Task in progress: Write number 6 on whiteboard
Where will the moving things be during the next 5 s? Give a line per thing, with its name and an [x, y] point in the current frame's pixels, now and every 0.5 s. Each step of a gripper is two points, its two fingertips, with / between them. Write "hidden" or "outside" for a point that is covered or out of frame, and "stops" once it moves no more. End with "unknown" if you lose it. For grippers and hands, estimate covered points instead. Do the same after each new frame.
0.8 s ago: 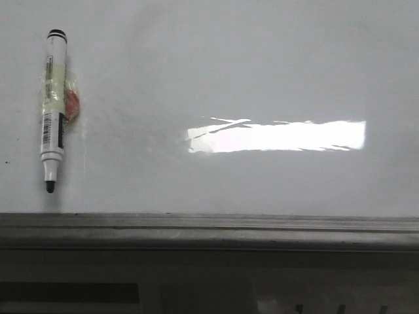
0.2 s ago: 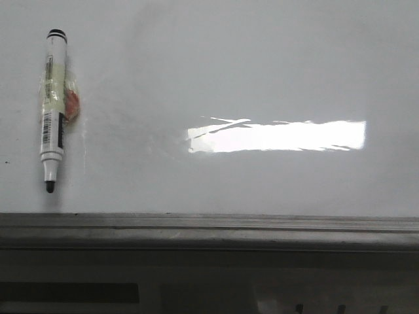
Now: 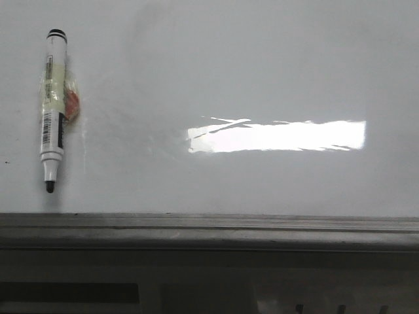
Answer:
white marker with taped red magnet: [54, 110] [54, 110] [54, 110] [54, 110] [54, 110] [54, 110] [54, 110] [54, 110] [61, 104] [66, 102] [66, 102]
black gripper: outside outside outside outside outside outside outside [77, 118]/[43, 128] [89, 127]/[48, 135] [106, 115]/[56, 139] [70, 98]/[25, 115]

